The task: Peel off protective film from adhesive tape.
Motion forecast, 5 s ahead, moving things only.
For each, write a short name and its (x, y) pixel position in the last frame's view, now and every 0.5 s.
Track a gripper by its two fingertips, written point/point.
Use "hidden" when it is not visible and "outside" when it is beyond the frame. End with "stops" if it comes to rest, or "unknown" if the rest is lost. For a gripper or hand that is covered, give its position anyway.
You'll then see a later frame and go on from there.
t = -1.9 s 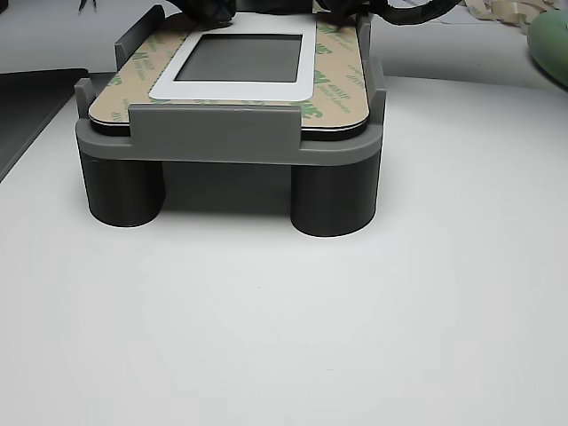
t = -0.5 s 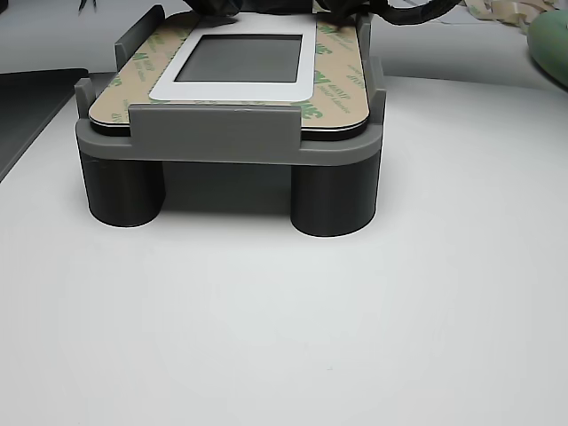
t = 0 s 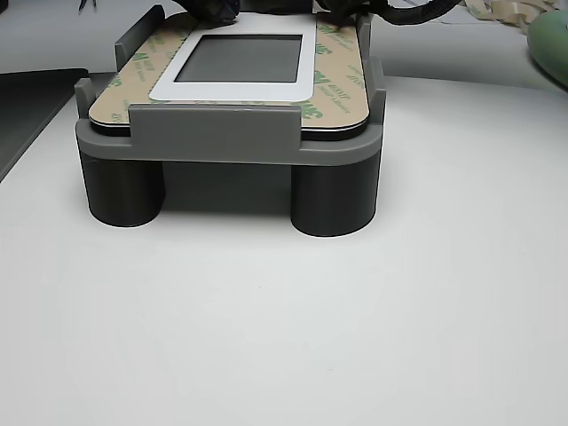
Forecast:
left gripper: (209, 21)/(230, 21) (207, 21)/(227, 21) (204, 20)/(224, 21) (201, 19)/(221, 20) (198, 18)/(219, 19) (194, 17)/(216, 17) (191, 15)/(212, 15) (189, 17)/(211, 17) (192, 20)/(213, 19) (195, 22)/(215, 21) (196, 23)/(217, 22)

